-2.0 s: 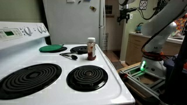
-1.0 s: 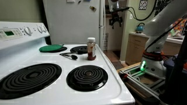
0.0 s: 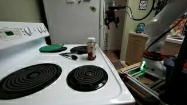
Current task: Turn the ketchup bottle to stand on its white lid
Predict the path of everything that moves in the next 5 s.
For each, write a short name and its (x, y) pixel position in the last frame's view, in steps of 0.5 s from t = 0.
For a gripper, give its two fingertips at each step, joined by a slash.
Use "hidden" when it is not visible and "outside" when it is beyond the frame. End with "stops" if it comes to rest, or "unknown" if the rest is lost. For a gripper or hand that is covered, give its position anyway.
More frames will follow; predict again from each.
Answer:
ketchup bottle with white lid: (91, 49) (91, 49) (91, 49) (91, 49) (91, 49) (91, 49) (91, 49) (91, 49) (89, 49) (87, 49) (87, 48)
gripper: (117, 28)/(109, 30) (111, 33)/(102, 32) (103, 38)/(93, 35) (102, 40)/(92, 37) (101, 43)/(91, 40) (99, 45)/(88, 43) (97, 48)/(86, 46) (96, 50)/(86, 48) (94, 51)/(85, 50) (90, 51)/(85, 50) (92, 50)/(87, 49)

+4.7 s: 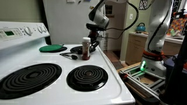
ketchup bottle with white lid: (86, 49) (88, 48) (89, 48) (90, 47) (89, 47) (89, 47) (89, 47) (89, 46) (89, 46) (89, 47) (88, 53)
gripper: (90, 51)/(85, 50) (93, 50)/(88, 49) (93, 48)/(88, 48) (93, 48)/(88, 47) (93, 47)/(87, 47) (92, 47)/(87, 46) (92, 47)/(87, 46) (92, 46)/(87, 46) (92, 46)/(87, 46) (92, 46)/(87, 46) (92, 47)/(86, 47)

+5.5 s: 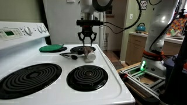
gripper: (91, 46)/(84, 46) (93, 44)/(82, 44) (92, 44)/(82, 43) (96, 45)/(86, 44) (96, 46)/(85, 45) (93, 47)/(82, 45) (93, 48)/(82, 47) (93, 50)/(82, 49) (94, 50)/(83, 50) (92, 51)/(85, 51) (93, 50)/(86, 51)

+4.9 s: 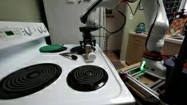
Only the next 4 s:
ketchup bottle with white lid: (90, 53) (91, 48) (89, 48) (85, 47) (83, 47) (82, 46) (83, 47) (84, 47) (84, 47)
gripper: (93, 50)/(85, 51) (92, 44)/(85, 45) (91, 42)/(83, 43) (86, 41)/(79, 41) (85, 40)/(78, 39) (84, 40)/(78, 39) (84, 40)/(78, 39) (86, 39)/(78, 39) (87, 38)/(79, 37)

